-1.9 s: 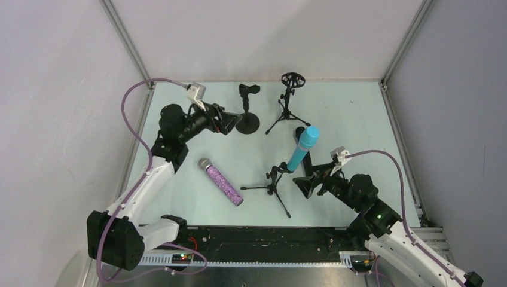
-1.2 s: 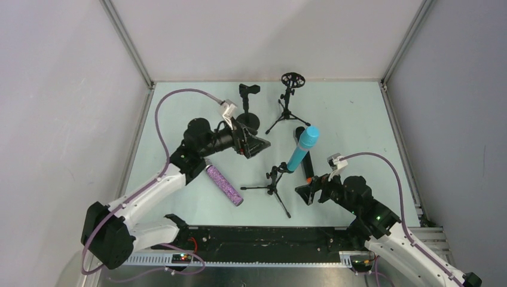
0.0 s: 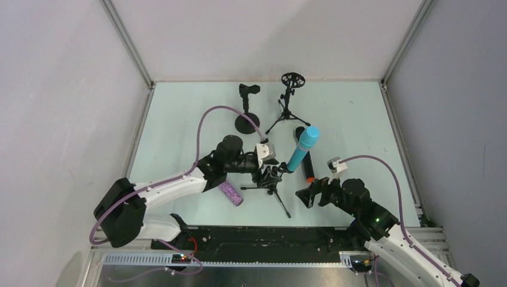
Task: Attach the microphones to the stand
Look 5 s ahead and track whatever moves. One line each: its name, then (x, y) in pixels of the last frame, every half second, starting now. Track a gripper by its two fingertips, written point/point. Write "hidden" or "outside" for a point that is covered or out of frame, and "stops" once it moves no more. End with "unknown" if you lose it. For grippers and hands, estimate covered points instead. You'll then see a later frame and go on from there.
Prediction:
blue microphone: (303, 148) (303, 147) (302, 144) (300, 131) (298, 120) (301, 118) (304, 121) (307, 125) (309, 127) (306, 117) (294, 100)
black tripod stand with clip: (273, 184) (273, 183) (271, 182) (273, 174) (278, 171) (279, 172) (280, 174) (280, 178) (280, 179) (280, 175) (280, 169)
robot's left gripper: (279, 164)/(282, 179) (281, 169)/(282, 178) (278, 168)/(280, 177) (279, 156)/(282, 165) (282, 153)/(284, 162) (284, 153)/(286, 162) (286, 156)/(288, 165) (287, 159)/(289, 168) (288, 160)/(289, 170) (286, 153)/(289, 162) (280, 140)/(287, 146)
robot's right gripper: (296, 192)/(313, 185) (296, 191)/(312, 184) (295, 186)/(311, 175) (290, 181)/(305, 167) (283, 177)/(296, 160) (276, 181)/(285, 161) (272, 182)/(277, 167) (273, 178)/(274, 175) (273, 178)/(274, 176) (274, 174)/(275, 172) (276, 170)/(277, 168)

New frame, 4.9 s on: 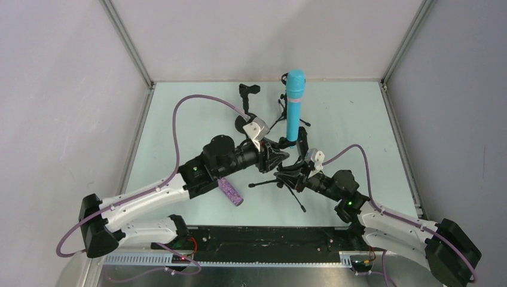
blue microphone: (295, 104) (292, 89) (297, 92) (296, 94) (304, 108) (305, 109) (286, 78) (251, 41) (210, 24) (188, 20) (176, 22)
black tripod stand with clip: (280, 170) (280, 166) (281, 167) (280, 168) (276, 172) (273, 169) (263, 146) (244, 120) (213, 109) (196, 105) (193, 107)
robot's left gripper: (282, 145)/(288, 152) (275, 126)/(284, 131) (283, 135)/(290, 143) (282, 137)/(288, 146) (285, 150)/(290, 160) (281, 142)/(287, 152) (271, 121)/(278, 128) (242, 85)/(251, 90) (208, 70)/(219, 72) (188, 66)/(199, 68) (182, 70)/(192, 70)
robot's right gripper: (275, 171)/(276, 168) (276, 171)/(278, 169) (277, 173)/(279, 170) (277, 173)/(278, 170) (274, 174)/(286, 157) (277, 177)/(290, 159) (279, 177)/(294, 160) (280, 175)/(295, 161) stops

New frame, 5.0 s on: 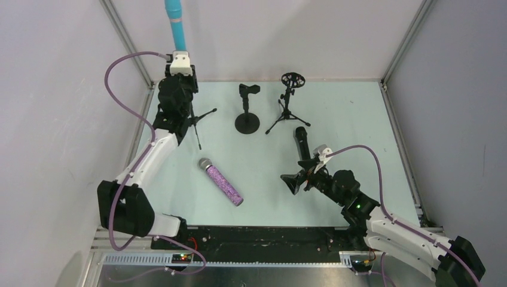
blue microphone: (176, 22) (178, 29) (178, 32) (175, 51) (172, 65) stops
black tripod stand with clip: (193, 107) (195, 110) (196, 111) (196, 115) (196, 118) stops
robot's left gripper: (182, 69)/(192, 69) (187, 75)/(196, 74) (186, 75)/(195, 74) (178, 75)/(198, 72) (162, 74)/(189, 69) (161, 77)/(188, 73) (193, 89)/(217, 92) (222, 93)/(242, 103) (242, 79)/(255, 95) (246, 79)/(257, 95) (251, 82)/(256, 91)
robot's right gripper: (281, 175)/(298, 162) (283, 174)/(299, 162) (283, 173)/(300, 162) (283, 174)/(300, 162) (283, 174)/(299, 162) (283, 175)/(299, 162) (283, 175)/(298, 163) (284, 176)/(300, 164) (287, 173)/(304, 162) (292, 172)/(309, 161) (294, 172)/(311, 162)

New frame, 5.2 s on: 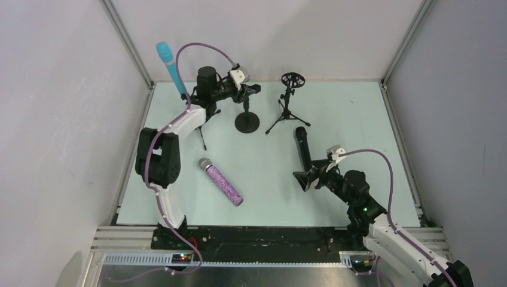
black round-base stand: (247, 110) (247, 119) (247, 135) (255, 148) (257, 154) stops
robot's left gripper: (251, 82)/(256, 91) (251, 89)/(255, 98) (257, 104)/(261, 114) (267, 118)/(271, 130) (263, 126)/(267, 137) (260, 122)/(269, 143) (265, 105)/(275, 129) (246, 99)/(262, 124) (217, 132)/(237, 144) (211, 154)/(230, 156) (208, 157)/(229, 157)
robot's right gripper: (294, 172)/(311, 161) (293, 173)/(309, 162) (292, 173)/(308, 162) (291, 173)/(308, 162) (291, 174)/(307, 163) (290, 173)/(306, 161) (290, 172)/(306, 160) (290, 172)/(306, 161) (290, 176)/(306, 167) (294, 173)/(311, 168) (299, 155)/(320, 156)

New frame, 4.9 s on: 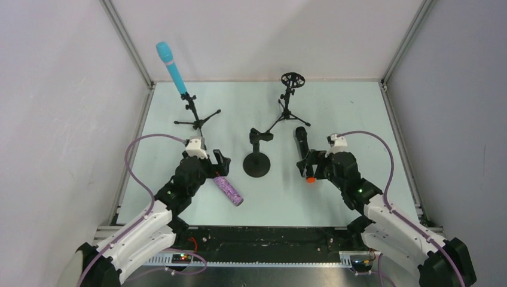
black microphone with orange end: (305, 154) (305, 154) (305, 154) (305, 154) (305, 154) (303, 154) (304, 150) (307, 138) (314, 125) (321, 126) (315, 132)
robot's left gripper: (208, 159)/(229, 159) (204, 158)/(225, 158) (199, 154)/(221, 154) (198, 154)/(221, 154) (198, 154)/(221, 154) (201, 154)/(223, 155) (204, 147)/(227, 149) (206, 139)/(228, 142) (208, 137)/(230, 140) (215, 136)/(236, 147) (229, 149)/(245, 164)
robot's right gripper: (298, 163)/(318, 162) (303, 142)/(325, 144) (301, 155)/(322, 155) (297, 150)/(315, 149) (299, 151)/(312, 149) (299, 152)/(307, 151) (298, 152)/(306, 151) (300, 132)/(308, 130) (305, 120)/(314, 117) (313, 124)/(322, 119) (307, 130)/(315, 125)

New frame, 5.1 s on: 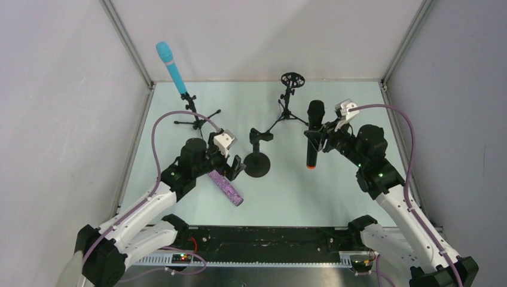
black microphone with orange end: (314, 133) (308, 131) (304, 127) (300, 123) (297, 118) (287, 117) (285, 117) (283, 118) (278, 120) (273, 124) (272, 124)
robot's left gripper: (230, 150)/(245, 165) (236, 139)/(248, 160) (238, 109)/(247, 132) (252, 105)/(253, 129) (255, 116)/(255, 138) (259, 124)/(259, 145) (258, 127)/(260, 149) (259, 127)/(260, 149) (260, 135)/(260, 140) stops
robot's right gripper: (306, 130)/(314, 126) (299, 129)/(306, 124) (296, 125)/(303, 120) (292, 119)/(298, 115) (289, 115)/(296, 111) (279, 117)/(285, 111) (277, 117)/(283, 110) (275, 117)/(281, 111) (271, 120)/(277, 113) (264, 124)/(270, 117) (262, 123)/(268, 116)

